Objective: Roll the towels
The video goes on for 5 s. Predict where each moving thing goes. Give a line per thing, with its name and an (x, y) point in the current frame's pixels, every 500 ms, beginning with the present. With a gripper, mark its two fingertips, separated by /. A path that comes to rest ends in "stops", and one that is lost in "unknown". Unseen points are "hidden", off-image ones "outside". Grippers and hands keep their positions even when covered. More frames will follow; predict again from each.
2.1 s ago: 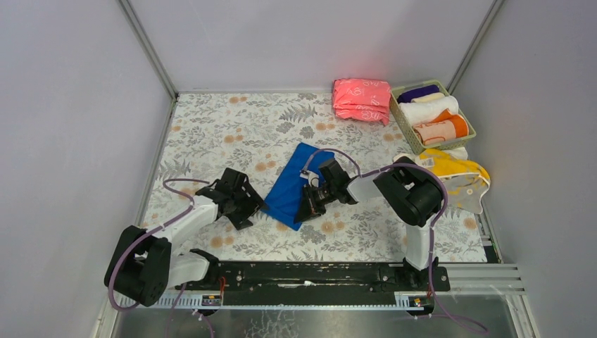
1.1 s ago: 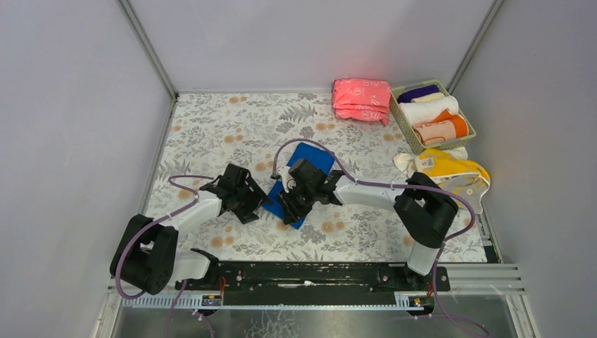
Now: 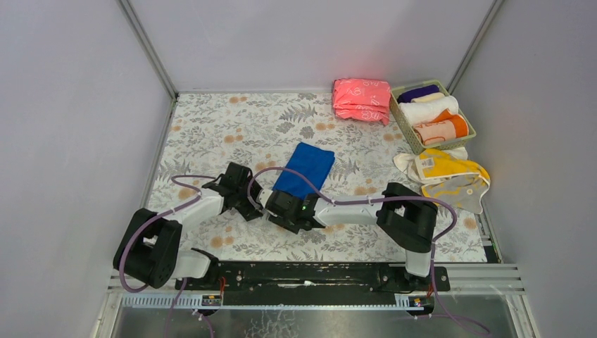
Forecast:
blue towel: (300, 182) (300, 182) (300, 186) (300, 189) (299, 191) (300, 191) (300, 189) (300, 189) (301, 189) (300, 191) (296, 197)
robot's left gripper: (262, 214)/(273, 202) (269, 209)/(275, 203) (261, 210)/(270, 203) (240, 216)/(258, 201) (247, 217)/(265, 201) (254, 215)/(270, 202) (259, 210)/(273, 198) (260, 209)/(274, 198) (261, 208)/(276, 196) (255, 208)/(272, 194) (246, 215)/(265, 199)
robot's right gripper: (292, 223)/(297, 213) (296, 222)/(299, 212) (288, 225)/(288, 225) (283, 223)/(283, 223) (288, 220)/(288, 220) (290, 219)/(290, 219) (291, 211)/(296, 208) (284, 220)/(291, 210) (291, 222)/(298, 211) (289, 224)/(290, 222) (286, 226)/(287, 225)

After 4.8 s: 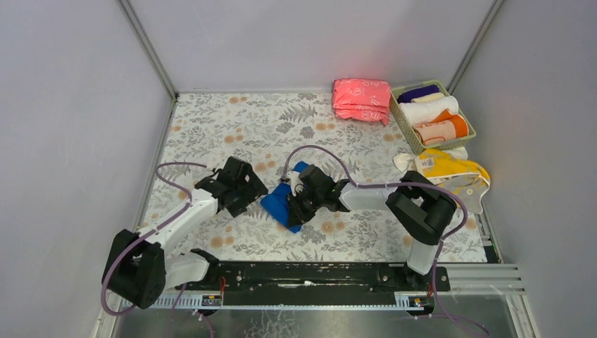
robot's left gripper: (246, 208)/(265, 192) (252, 220)/(271, 204) (257, 217)/(273, 202) (257, 216)/(274, 201) (258, 216)/(274, 201) (257, 214)/(274, 198) (245, 215)/(265, 198) (253, 218)/(272, 202) (261, 213)/(279, 198) (264, 211)/(281, 196) (266, 210)/(282, 195)
robot's right gripper: (288, 225)/(289, 224) (286, 226)/(287, 226) (291, 220)/(296, 217) (284, 223)/(293, 211) (289, 228)/(296, 215) (292, 221)/(294, 217) (288, 220)/(290, 218) (287, 221)/(289, 220) (291, 217)/(298, 213) (285, 221)/(295, 209) (289, 221)/(298, 208)

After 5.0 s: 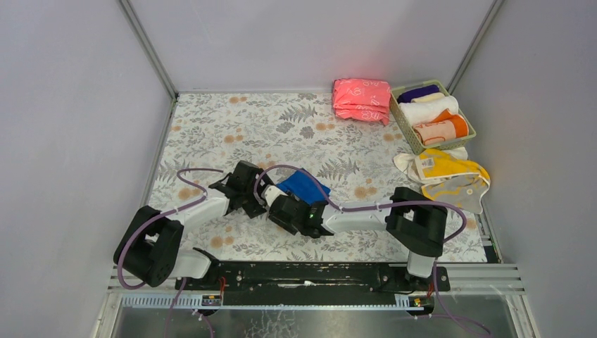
robot's right gripper: (290, 220)/(298, 208) (293, 214)/(297, 209) (289, 216)/(291, 214) (291, 214)/(294, 213) (298, 216)/(308, 209) (293, 219)/(304, 205) (297, 219)/(301, 213) (293, 215)/(296, 213) (294, 218)/(296, 217) (298, 215)/(302, 213) (298, 214)/(309, 202)

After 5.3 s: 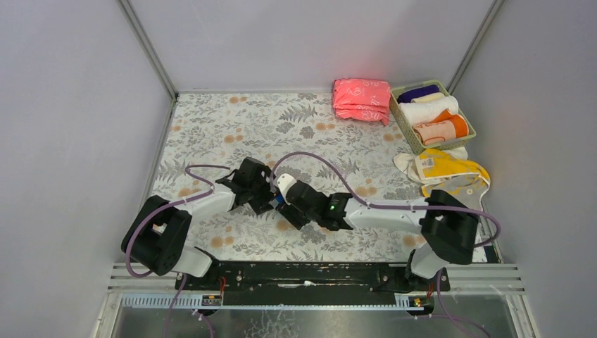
blue towel: (295, 203) (295, 203) (292, 204) (293, 205) (294, 205) (296, 206) (297, 207) (298, 208) (302, 209) (317, 200) (384, 159)
robot's left gripper: (272, 206)/(288, 192) (272, 206)/(288, 190) (267, 205)/(284, 188) (270, 208)/(286, 192) (279, 202)/(291, 191) (286, 198)/(294, 191) (286, 199)/(295, 192) (286, 199)/(295, 192) (285, 198)/(296, 191) (276, 178)/(296, 166) (228, 147)/(252, 132)
robot's right gripper: (291, 216)/(302, 202) (298, 214)/(303, 208) (297, 216)/(301, 212) (297, 218)/(301, 216) (298, 217)/(301, 216) (305, 212)/(315, 207) (295, 214)/(309, 200) (294, 220)/(307, 207) (295, 216)/(301, 210) (314, 211)/(320, 207) (383, 156)/(391, 157)

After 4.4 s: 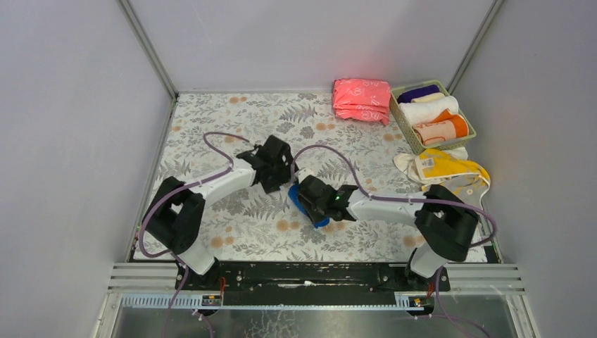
blue towel: (309, 205) (376, 164) (430, 128) (430, 124) (429, 120) (428, 120) (427, 120) (426, 120) (427, 120) (432, 117) (434, 116)
robot's left gripper: (278, 186)/(298, 174) (232, 147)/(255, 133) (212, 159)/(239, 147) (209, 162)/(235, 150) (208, 164)/(234, 152) (209, 165)/(235, 153) (209, 166)/(235, 153) (210, 166)/(236, 154) (212, 167)/(237, 155) stops
robot's right gripper: (310, 214)/(316, 210) (371, 164)/(379, 164) (430, 124)/(437, 128) (432, 120)/(437, 124) (427, 119)/(431, 124) (425, 120)/(430, 125) (423, 118)/(427, 123) (420, 115)/(428, 125) (418, 112)/(430, 127) (429, 108)/(446, 127) (423, 158)/(444, 175)

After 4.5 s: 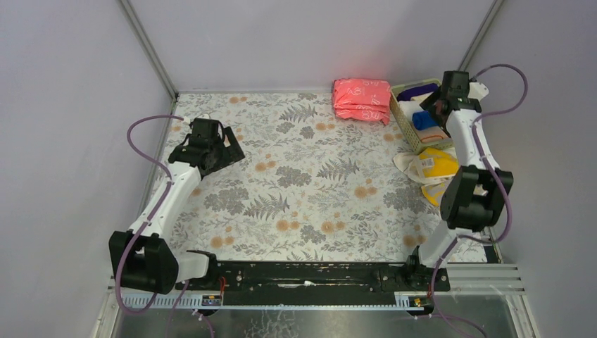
yellow patterned towel: (454, 178) (454, 178) (454, 178) (454, 178) (454, 178) (454, 178) (422, 174) (367, 166) (311, 158) (295, 178) (303, 196)
robot's left gripper: (213, 167)/(239, 155) (212, 169)/(238, 158) (212, 170)/(239, 158) (212, 169)/(239, 158) (212, 170)/(239, 158) (212, 170)/(239, 159) (214, 170)/(240, 159) (220, 166)/(245, 155) (217, 167)/(242, 155) (229, 186)/(253, 174) (240, 184)/(263, 171)
robot's right gripper: (429, 110)/(447, 129) (422, 160)/(443, 176) (426, 168)/(437, 176) (441, 172)/(441, 172) (436, 167)/(446, 179) (441, 163)/(446, 170) (479, 142)/(479, 142) (452, 61)/(452, 61) (298, 106)/(298, 106) (347, 196)/(357, 194) (342, 206)/(354, 204)

